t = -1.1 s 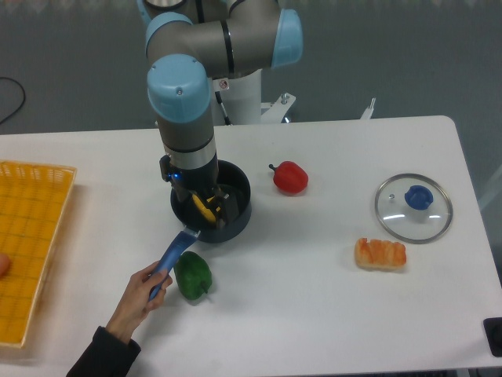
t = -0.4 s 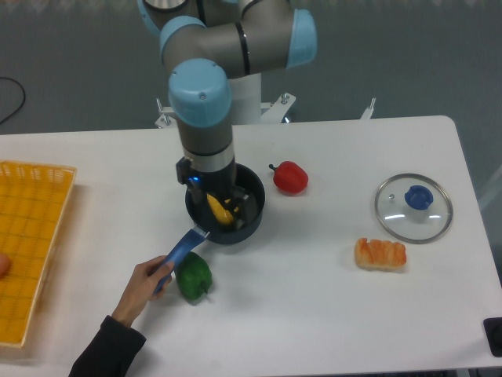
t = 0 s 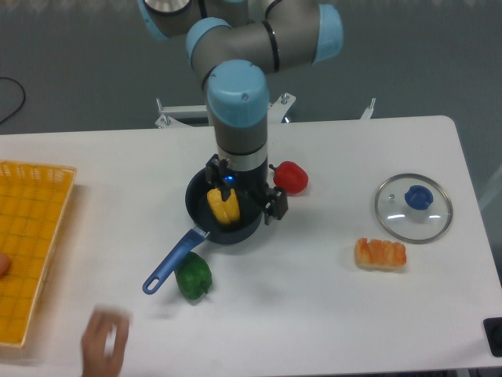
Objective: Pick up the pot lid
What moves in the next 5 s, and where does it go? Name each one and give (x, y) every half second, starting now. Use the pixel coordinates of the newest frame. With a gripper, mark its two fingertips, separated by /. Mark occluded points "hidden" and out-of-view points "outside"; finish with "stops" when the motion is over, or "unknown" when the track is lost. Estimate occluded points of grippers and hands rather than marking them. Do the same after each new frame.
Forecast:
gripper: (269, 221)/(229, 200) (284, 219)/(245, 197) (305, 218)/(268, 193) (357, 203)/(325, 174) (416, 179)/(382, 153) (458, 177)/(419, 158) (470, 193)/(430, 172) (456, 203)/(419, 181) (448, 211)/(412, 188) (442, 213)/(408, 189) (437, 210)/(404, 187)

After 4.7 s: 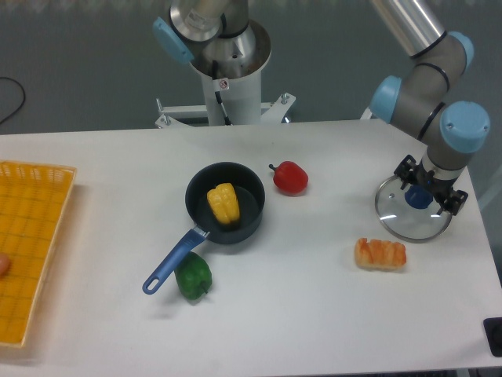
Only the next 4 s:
glass pot lid with blue knob: (413, 207) (413, 207) (413, 207) (413, 207) (412, 206) (415, 204) (416, 201) (403, 195) (386, 190)
gripper: (439, 211)/(406, 187) (443, 208)/(409, 184) (435, 210)/(402, 186) (431, 209)/(402, 188) (425, 207)/(405, 192) (434, 204)/(414, 189) (429, 203)/(409, 187) (415, 197)/(395, 179) (396, 191)/(377, 174)

